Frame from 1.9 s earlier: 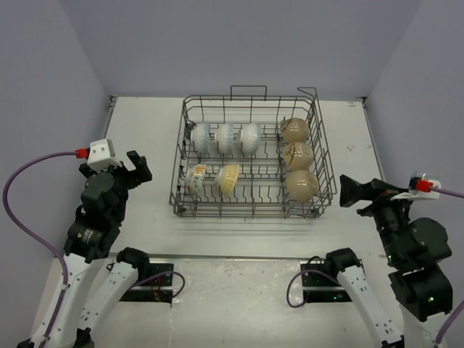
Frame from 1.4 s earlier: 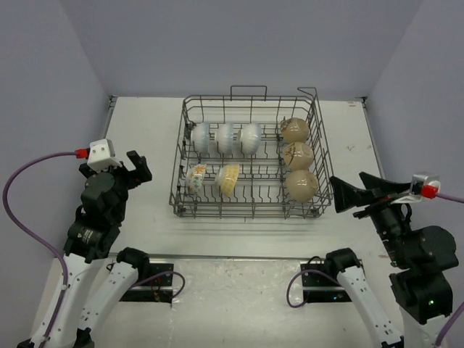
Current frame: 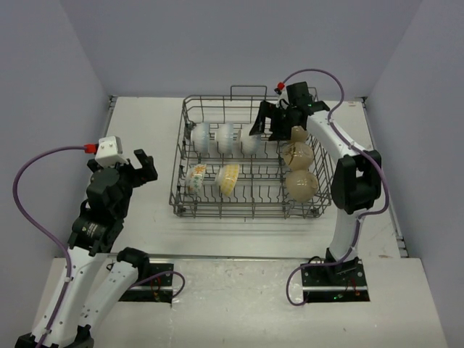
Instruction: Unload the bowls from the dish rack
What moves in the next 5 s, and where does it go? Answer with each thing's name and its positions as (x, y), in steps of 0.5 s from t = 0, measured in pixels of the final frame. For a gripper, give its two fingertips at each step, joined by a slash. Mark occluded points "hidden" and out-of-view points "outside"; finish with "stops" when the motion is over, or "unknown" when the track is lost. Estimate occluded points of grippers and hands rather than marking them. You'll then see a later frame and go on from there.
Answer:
white bowl: (250, 138) (250, 138) (250, 138) (249, 138) (248, 138) (248, 139) (248, 139) (249, 130) (250, 117) (250, 105) (251, 116)
robot's left gripper: (121, 162)/(151, 157) (122, 162)/(151, 157) (122, 162)/(151, 157) (122, 162)/(151, 157) (122, 162)/(151, 157) (122, 162)/(151, 157) (122, 162)/(151, 156) (121, 162)/(151, 156) (121, 162)/(151, 156) (127, 151)/(157, 146) (190, 80)/(219, 81)
robot's right gripper: (251, 134)/(269, 139) (247, 134)/(261, 140) (246, 131)/(257, 138) (247, 130)/(253, 136) (248, 132)/(251, 137) (248, 133)/(250, 137) (250, 135)/(250, 136) (250, 133)/(250, 133) (252, 124)/(252, 125) (253, 109)/(253, 109) (229, 165)/(230, 164)

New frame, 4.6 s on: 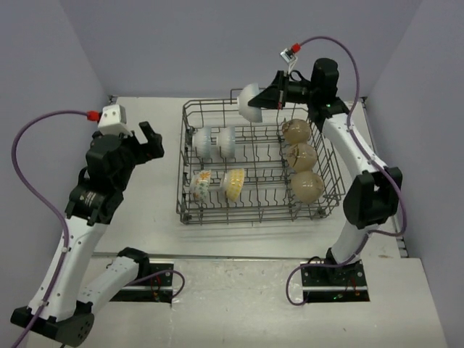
white bowl: (250, 103) (251, 118) (252, 134) (251, 148) (164, 113) (145, 124) (146, 132) (148, 136) (149, 139) stops
robot's left gripper: (130, 141)/(160, 136) (201, 91)/(230, 94) (221, 134)/(248, 144) (237, 147)/(238, 147) (172, 117)/(174, 117) (127, 131)/(128, 130) (140, 145)/(141, 144) (130, 153)/(147, 139) (99, 128)/(121, 110) (110, 157)/(136, 144) (114, 167)/(141, 156)
robot's right gripper: (248, 104)/(248, 104) (235, 168)/(236, 167) (243, 172)/(244, 171) (243, 172)/(243, 171) (243, 167)/(260, 138) (254, 144)/(276, 131) (235, 136)/(248, 131) (228, 136)/(239, 137) (229, 128)/(242, 130) (228, 131)/(239, 136) (225, 135)/(232, 141)

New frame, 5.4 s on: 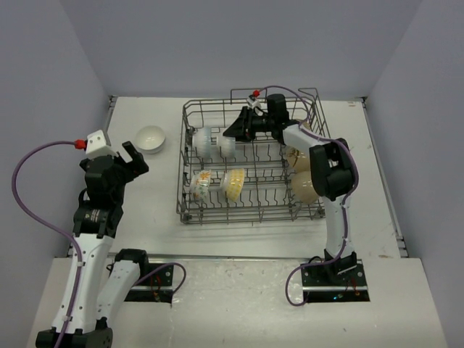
white bowl: (226, 142) (225, 142) (225, 140) (227, 134) (231, 115) (234, 116) (247, 146) (242, 148) (211, 133) (141, 118) (147, 130)
robot's left gripper: (113, 165)/(140, 154) (113, 165)/(140, 154) (113, 165)/(140, 154) (113, 165)/(140, 154) (113, 165)/(140, 154) (144, 100)/(173, 95) (220, 125)/(247, 133) (236, 150)/(237, 150) (191, 125)/(193, 125) (127, 125)/(129, 124) (137, 136)/(138, 135)
robot's right gripper: (224, 135)/(227, 139) (224, 137)/(224, 138) (224, 134)/(225, 135) (226, 132)/(226, 132) (231, 110)/(231, 110) (219, 141)/(220, 140) (245, 181)/(245, 180) (242, 176)/(242, 175) (244, 172)/(260, 143) (262, 165)/(287, 141) (256, 174)/(279, 148)

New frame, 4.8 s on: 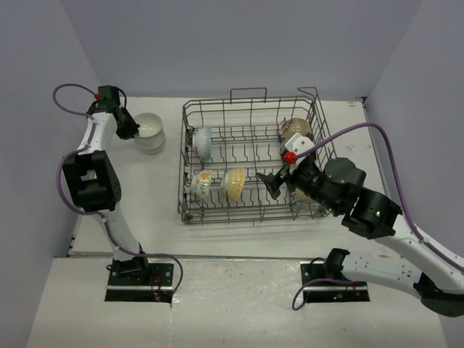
white bowl: (147, 129) (148, 131) (148, 133) (149, 136) (147, 138) (145, 140) (148, 140) stops
robot's left gripper: (136, 135)/(137, 135) (137, 136)/(138, 135) (138, 141)/(139, 141) (136, 143)/(145, 137) (132, 145)/(147, 135) (127, 143)/(144, 133) (132, 141)/(134, 140) (133, 148)/(139, 145) (118, 141)/(139, 129) (110, 161)/(137, 150) (118, 172)/(145, 163)
robot's right gripper: (257, 172)/(281, 146) (256, 174)/(278, 148) (255, 177)/(277, 150) (255, 177)/(277, 150) (255, 177)/(277, 150) (255, 177)/(277, 150) (255, 177)/(277, 150) (255, 177)/(276, 150) (243, 151)/(264, 136) (210, 132)/(224, 135) (204, 134)/(212, 138)

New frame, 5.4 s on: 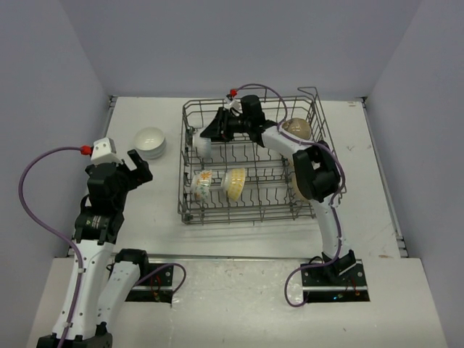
white bowl: (202, 142) (202, 142) (204, 142) (210, 138) (218, 107) (239, 126) (251, 156) (250, 162) (211, 149) (149, 128) (149, 131)
wire dish rack: (258, 160) (259, 160) (261, 160) (268, 160) stops
floral bowl: (202, 185) (202, 185) (204, 186) (210, 186) stops
yellow patterned bowl: (234, 184) (235, 183) (237, 184) (242, 184) (245, 184) (245, 184) (245, 184) hidden hidden (245, 184) (245, 184)
brown bowl: (296, 132) (296, 131) (298, 131) (304, 132) stops
brown bowl: (302, 156) hidden hidden hidden (313, 157) stops
brown bowl: (308, 186) (309, 184) (311, 184) (317, 186) (319, 187) (319, 187) hidden hidden hidden hidden hidden
robot's left gripper: (119, 172)/(146, 162) (120, 171)/(146, 162) (120, 171)/(147, 163) (120, 172)/(147, 163) (122, 172)/(148, 163) (135, 114)/(164, 109) (222, 130)/(249, 138) (229, 156)/(237, 159) (203, 142)/(204, 142) (124, 131)/(125, 130) (140, 140)/(141, 140)
robot's right gripper: (201, 136)/(205, 140) (200, 139)/(201, 140) (203, 137)/(203, 138) (209, 133)/(209, 134) (219, 102)/(219, 102) (220, 145)/(220, 143) (240, 189)/(241, 187) (241, 184)/(241, 183) (239, 184)/(249, 153) (257, 179)/(278, 151) (252, 183)/(271, 154)

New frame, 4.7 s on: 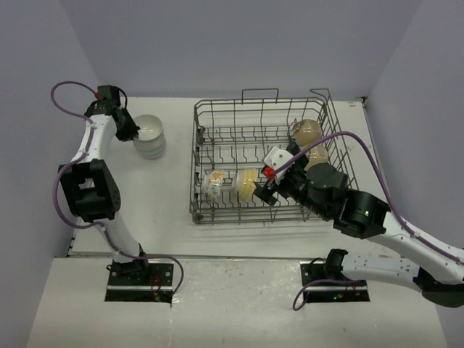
robot's left gripper: (136, 137)/(137, 137) (139, 140)/(141, 139) (137, 140)/(139, 140) (135, 142)/(140, 138) (132, 142)/(140, 137) (131, 137)/(135, 135) (134, 142)/(135, 141) (134, 144)/(136, 143) (123, 148)/(141, 137) (118, 130)/(146, 121) (125, 166)/(153, 160)
robot's right gripper: (254, 181)/(274, 152) (250, 184)/(269, 155) (250, 185)/(268, 156) (250, 186)/(268, 157) (249, 186)/(267, 157) (249, 187)/(267, 158) (248, 188)/(266, 159) (247, 188)/(264, 159) (252, 169)/(275, 148) (259, 168)/(278, 169) (251, 171)/(262, 176)

